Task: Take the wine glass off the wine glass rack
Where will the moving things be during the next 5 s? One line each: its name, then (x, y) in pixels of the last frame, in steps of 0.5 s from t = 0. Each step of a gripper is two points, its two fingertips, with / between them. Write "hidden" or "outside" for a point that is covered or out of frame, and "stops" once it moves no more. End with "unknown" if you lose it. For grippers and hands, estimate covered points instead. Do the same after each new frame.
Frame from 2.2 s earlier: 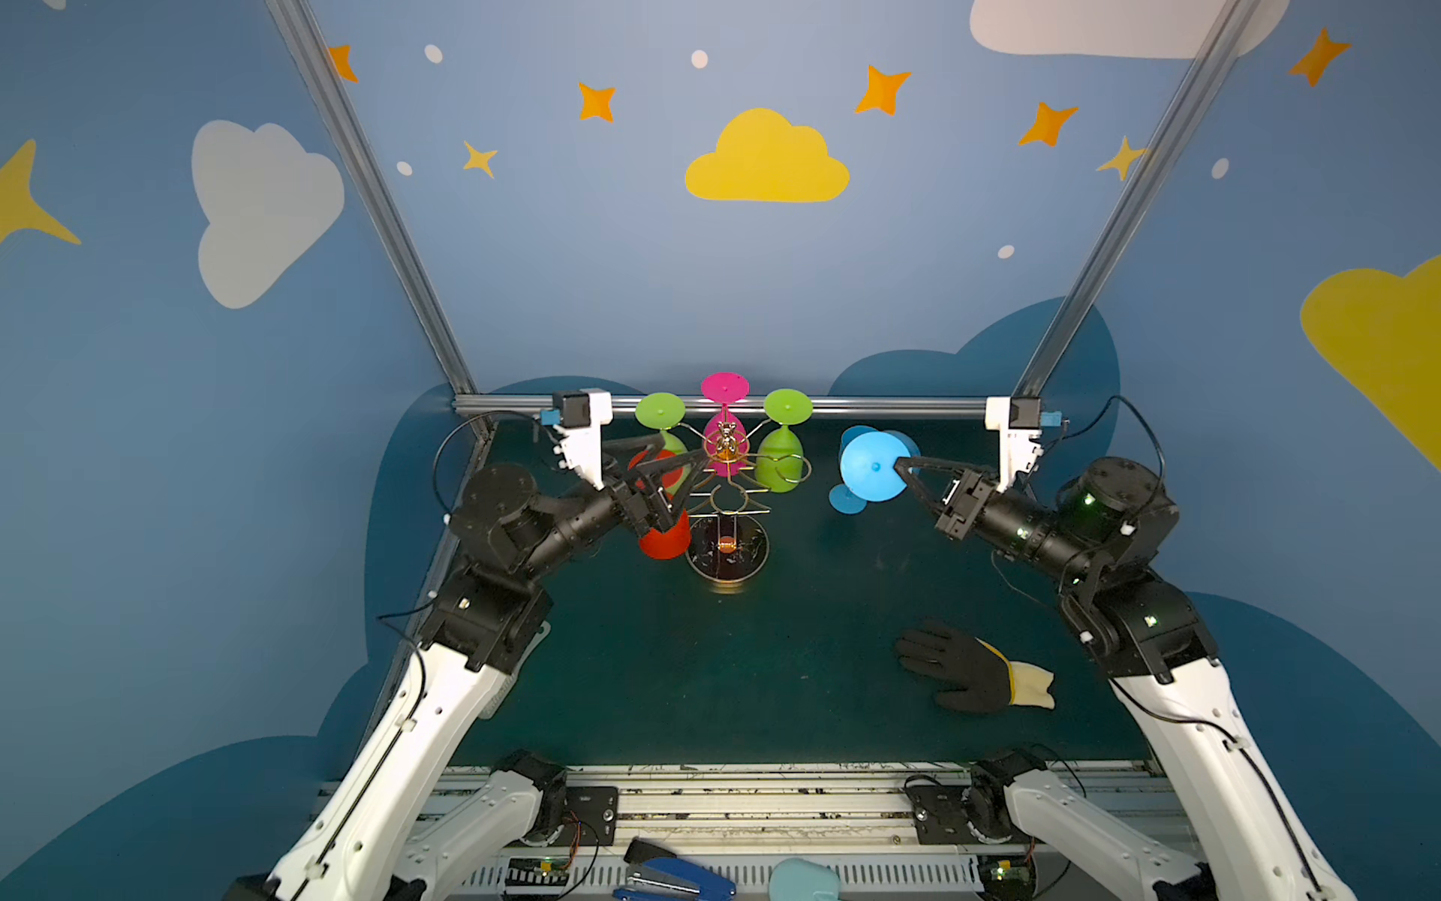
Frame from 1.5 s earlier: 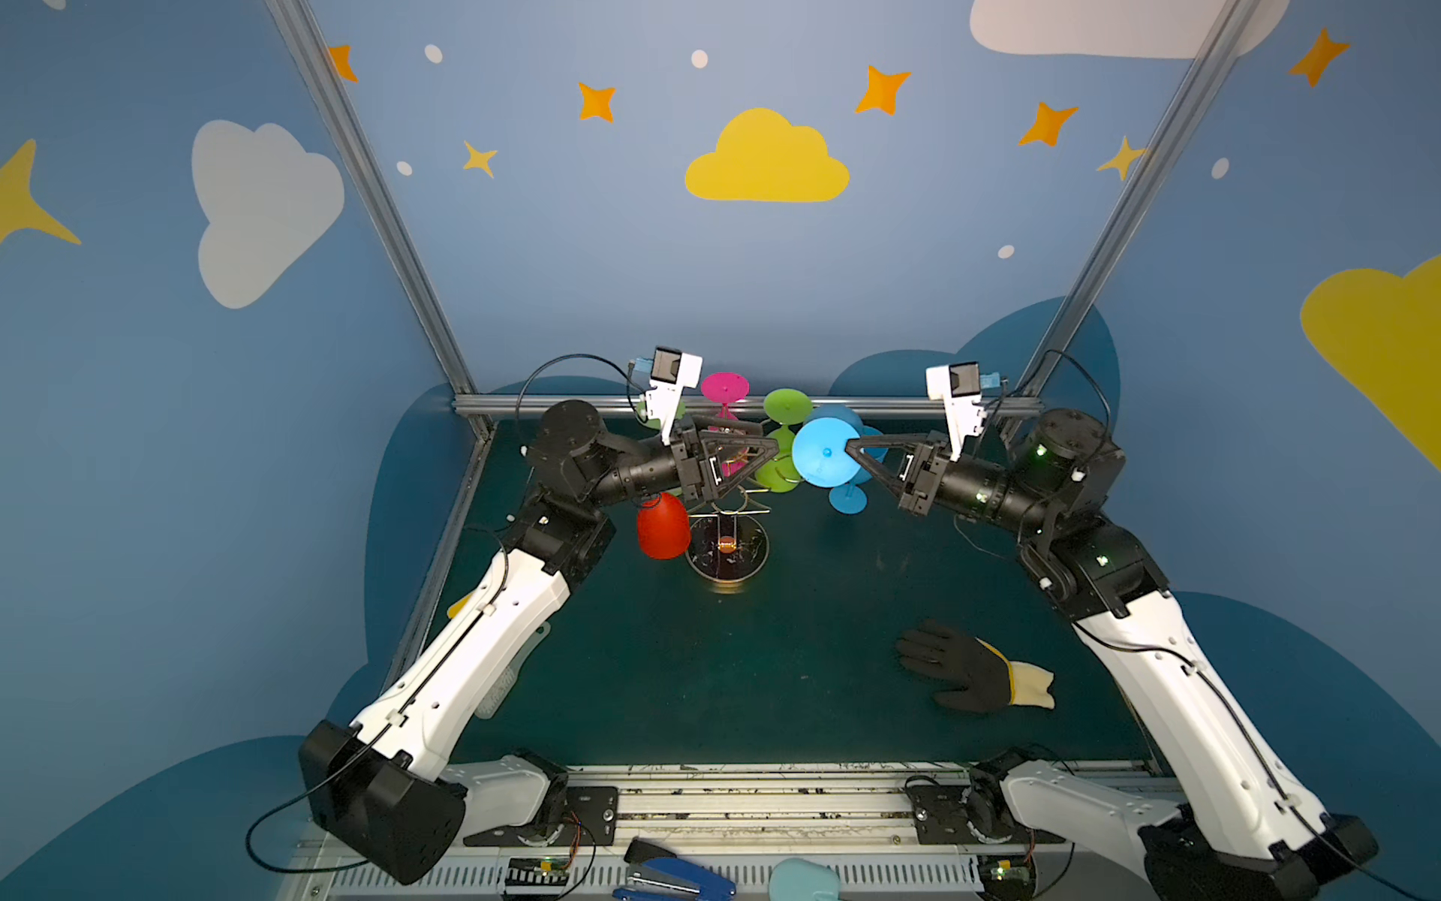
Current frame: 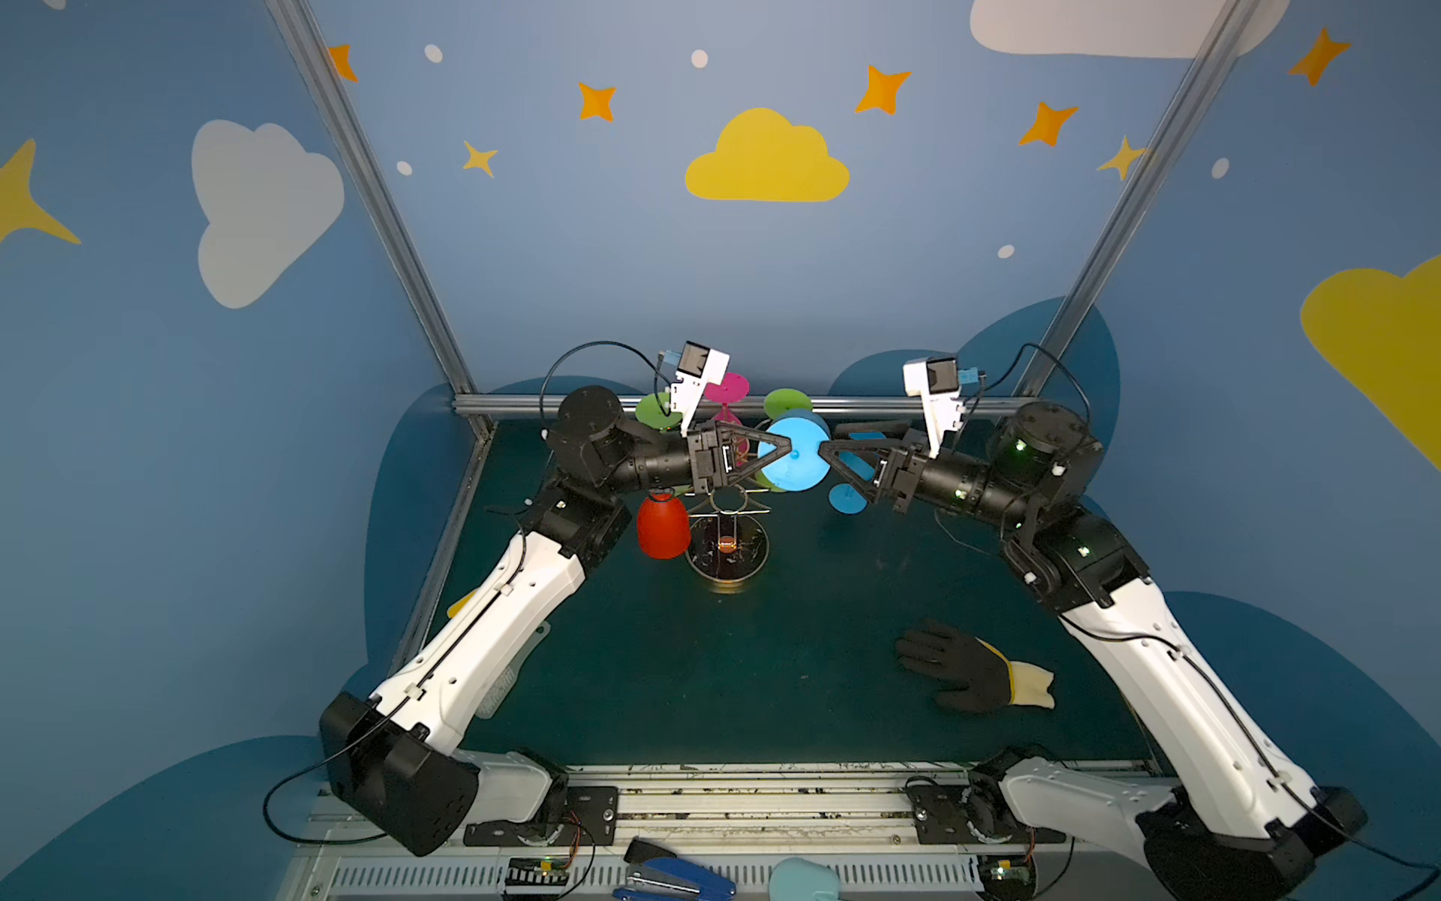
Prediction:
blue wine glass: (795, 453) (786, 441) (786, 440) (793, 438) (812, 434) (831, 430) (851, 457) (837, 473) (820, 484) stops
robot's left gripper: (786, 443)/(786, 443) (777, 430)/(777, 430) (777, 428)/(777, 428) (775, 429)/(775, 429) (773, 426)/(774, 426) (750, 422)/(765, 435) (735, 414)/(768, 454) (770, 414)/(792, 456) (785, 424)/(798, 451) (788, 432)/(791, 438) (771, 425)/(771, 425)
robot's right gripper: (823, 447)/(836, 432) (846, 480)/(882, 439) (802, 485)/(831, 430) (776, 467)/(802, 410) (770, 463)/(788, 423) (812, 473)/(838, 437) (843, 493)/(873, 468) (827, 510)/(856, 486) (810, 521)/(837, 497) (805, 519)/(833, 496) (816, 504)/(848, 474)

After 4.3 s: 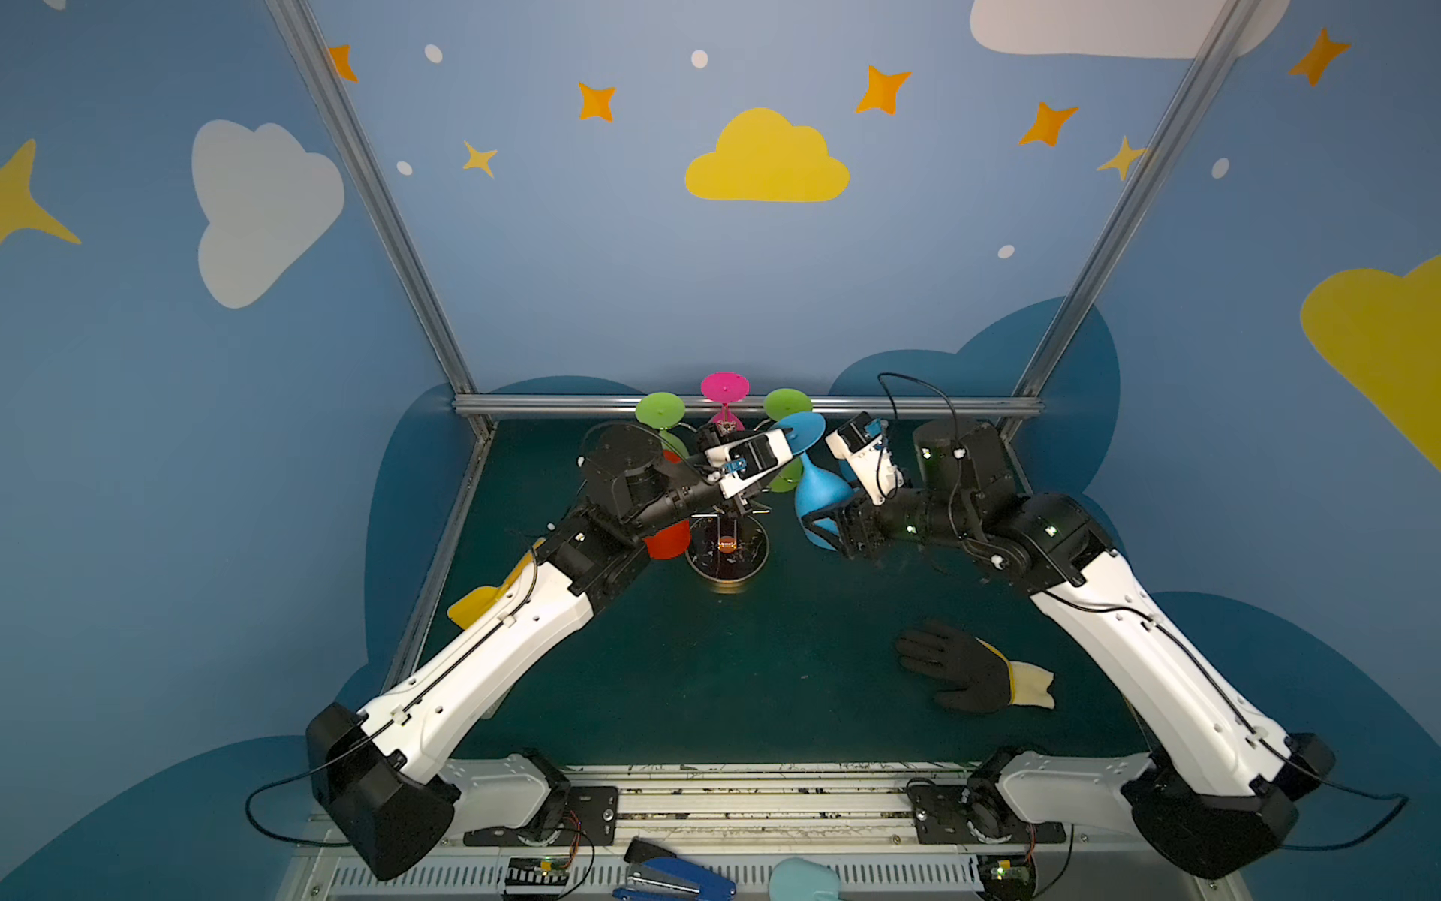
blue wine glass: (817, 484) (818, 486) (818, 474) (813, 460) (813, 460) (816, 454) (847, 453) (919, 526) (928, 517) (934, 504) (929, 479)
robot's left gripper: (789, 430)/(797, 447) (779, 429)/(780, 432) (757, 421)/(757, 421) (739, 413)/(739, 413) (744, 419)/(744, 419) (741, 417)/(741, 417) (703, 404)/(749, 429) (633, 396)/(695, 415) (594, 404)/(659, 416) (572, 411)/(638, 417) (554, 430)/(619, 428)
robot's right gripper: (806, 520)/(833, 497) (805, 517)/(837, 489) (855, 478)/(882, 449) (891, 490)/(914, 468) (867, 469)/(879, 461) (866, 456)/(867, 456) (902, 453)/(902, 453) (974, 545)/(974, 545) (971, 560)/(971, 560) (975, 494)/(975, 494) (962, 479)/(962, 479)

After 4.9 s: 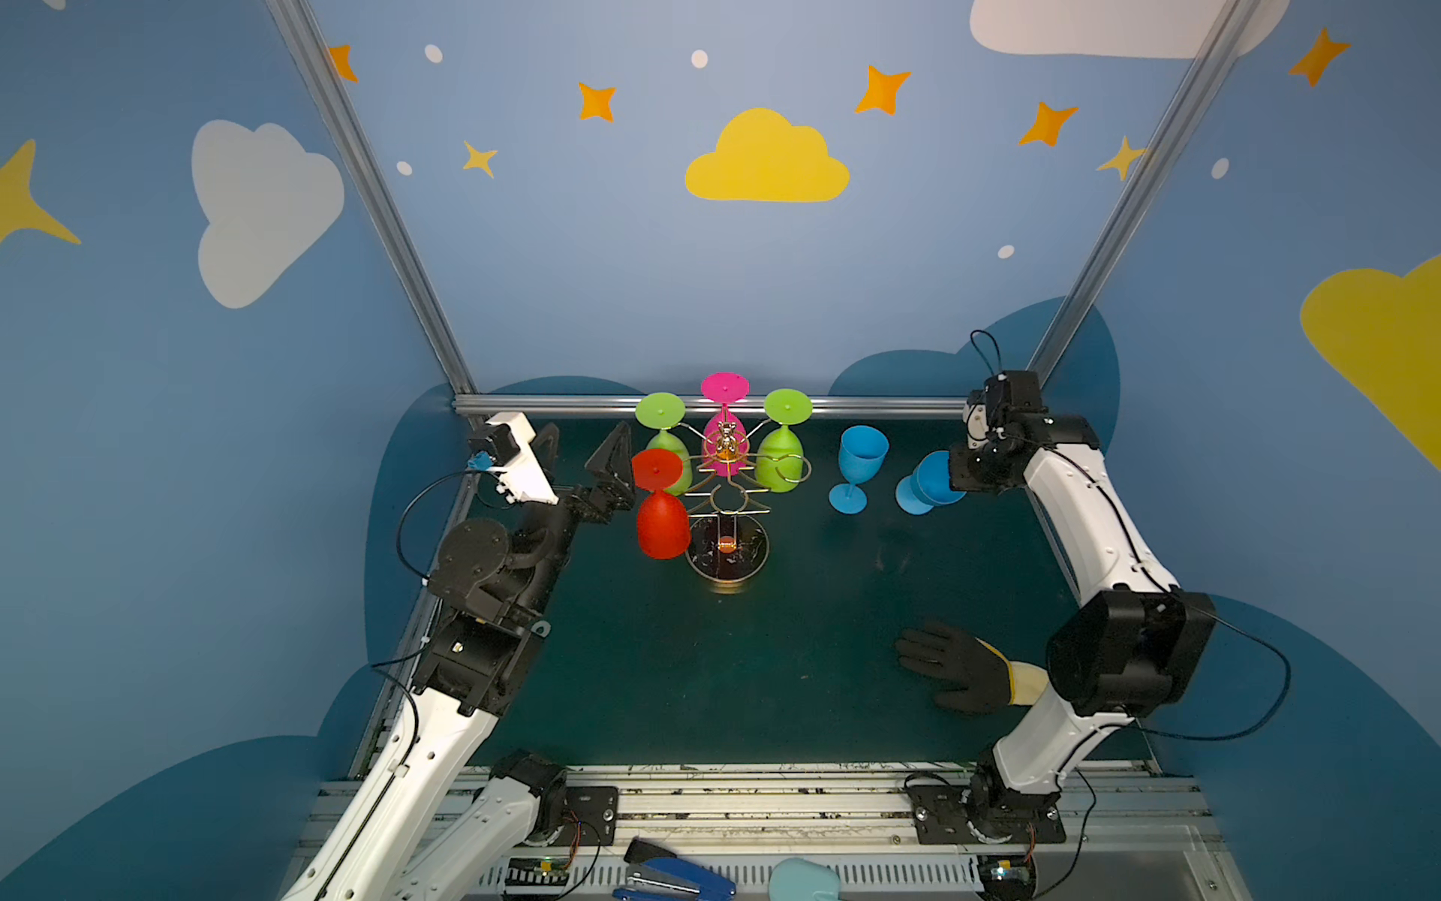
robot's left gripper: (556, 426)/(622, 426) (545, 439)/(610, 434) (540, 442)/(606, 435) (540, 446)/(604, 438) (526, 460)/(581, 439) (576, 484)/(603, 464) (603, 490)/(621, 475) (627, 488)/(642, 477) (636, 481)/(646, 475) stops
robot's right gripper: (966, 477)/(966, 477) (951, 461)/(951, 461) (942, 468)/(942, 468) (930, 462)/(947, 463) (931, 442)/(962, 444) (922, 438)/(956, 443) (898, 459)/(928, 459) (886, 467)/(915, 465) stops

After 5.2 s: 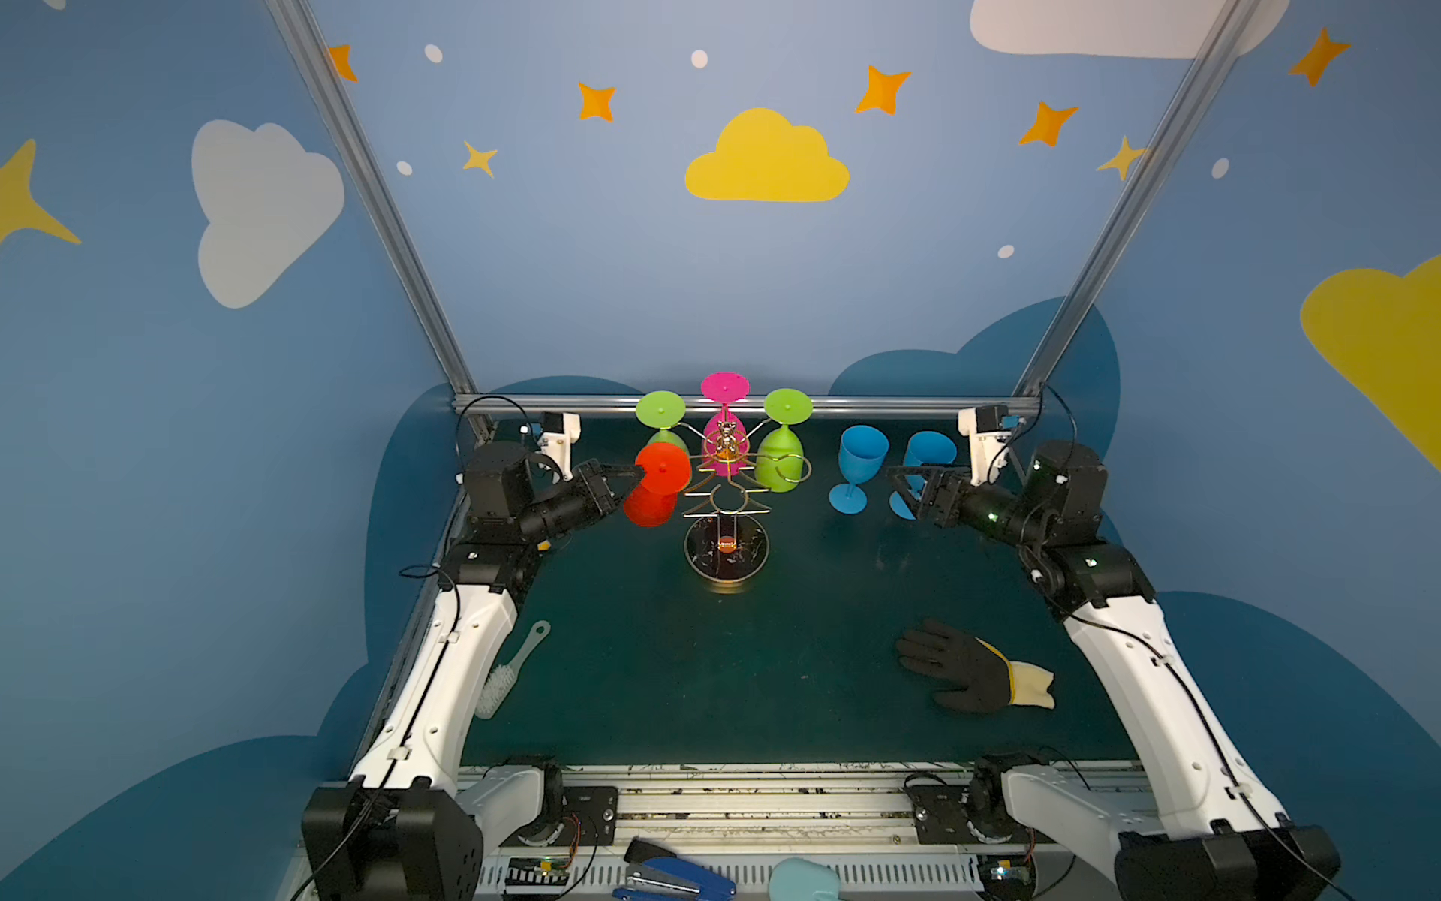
red wine glass: (655, 484) (653, 478) (657, 478) (665, 481) (667, 473) (668, 467) (665, 464) (662, 460) (643, 456) (609, 426) (587, 392)
robot's left gripper: (641, 472)/(642, 471) (633, 459)/(633, 459) (636, 459)/(636, 459) (649, 462)/(649, 462) (653, 451)/(653, 451) (659, 448)/(659, 448) (659, 445)/(659, 445) (654, 439)/(654, 439) (635, 437)/(635, 437) (565, 434)/(565, 434) (548, 378)/(549, 378)

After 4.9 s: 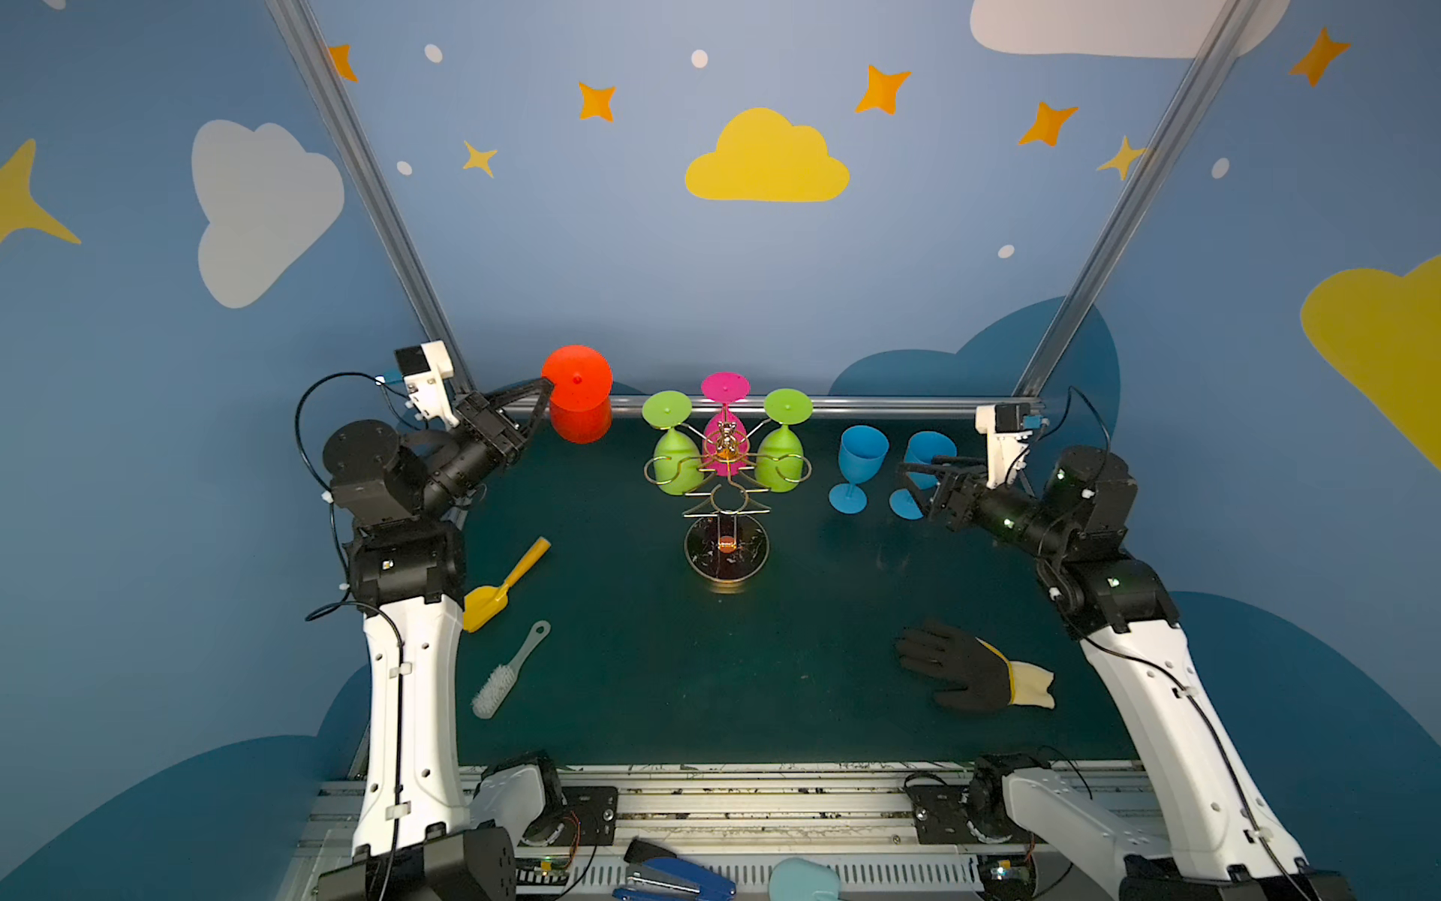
red wine glass: (579, 394) (644, 378) (706, 396) (741, 408) (748, 409) (751, 408) (775, 409) (813, 418) (834, 436) (818, 450) (809, 458)
robot's left gripper: (547, 385)/(547, 385) (598, 363)/(598, 363) (669, 372)/(669, 372) (700, 383)/(700, 383) (709, 386)/(709, 386) (710, 384)/(710, 384) (712, 387)/(711, 381) (695, 371)/(714, 379) (729, 377)/(756, 414) (750, 381)/(770, 415) (769, 398)/(772, 403)
robot's right gripper: (899, 468)/(930, 461) (868, 447)/(895, 417) (797, 462)/(821, 404) (757, 453)/(779, 394) (740, 443)/(763, 385) (731, 448)/(750, 395) (747, 447)/(766, 411) (798, 459)/(828, 433) (813, 469)/(844, 445) (800, 482)/(829, 459) (790, 489)/(818, 466)

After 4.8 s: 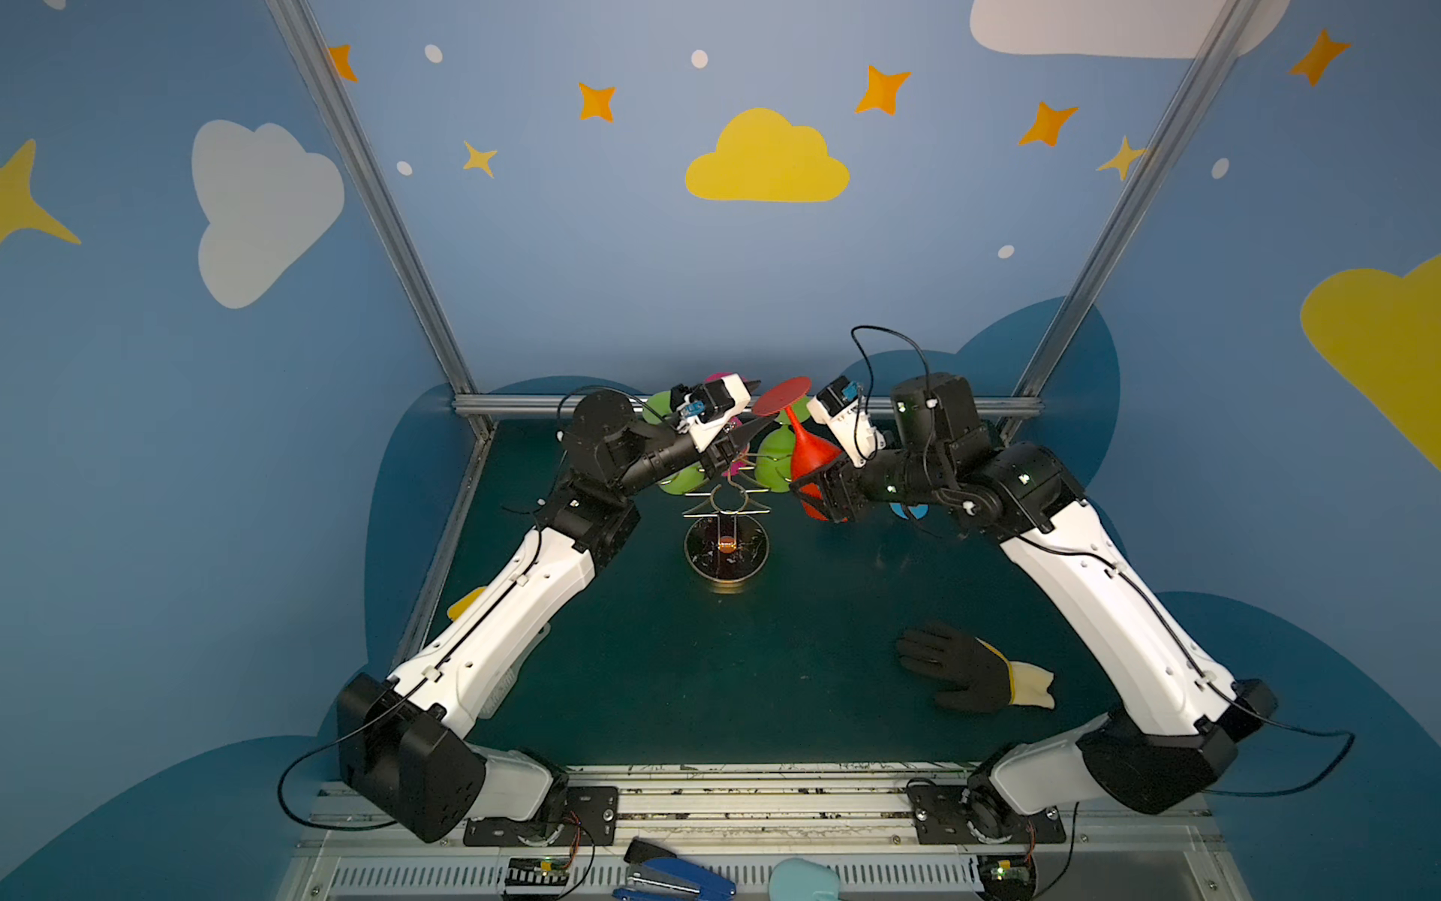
red wine glass: (811, 455) (808, 461) (806, 452) (801, 428) (802, 423) (802, 423) (813, 419) (895, 504) (953, 551) (982, 528) (988, 484)
robot's left gripper: (759, 384)/(774, 410) (770, 399)/(771, 401) (748, 406)/(748, 406) (725, 401)/(725, 401) (728, 406)/(728, 406) (730, 408)/(731, 408) (706, 399)/(741, 416) (615, 394)/(667, 397) (585, 394)/(637, 392) (562, 400)/(619, 400) (552, 405)/(614, 405)
robot's right gripper: (793, 488)/(821, 464) (789, 490)/(818, 468) (801, 464)/(833, 436) (884, 444)/(908, 423) (868, 438)/(886, 429) (839, 432)/(844, 431) (851, 423)/(851, 423) (972, 492)/(972, 492) (984, 559)/(984, 559) (1017, 529)/(1017, 529) (1023, 483)/(1023, 483)

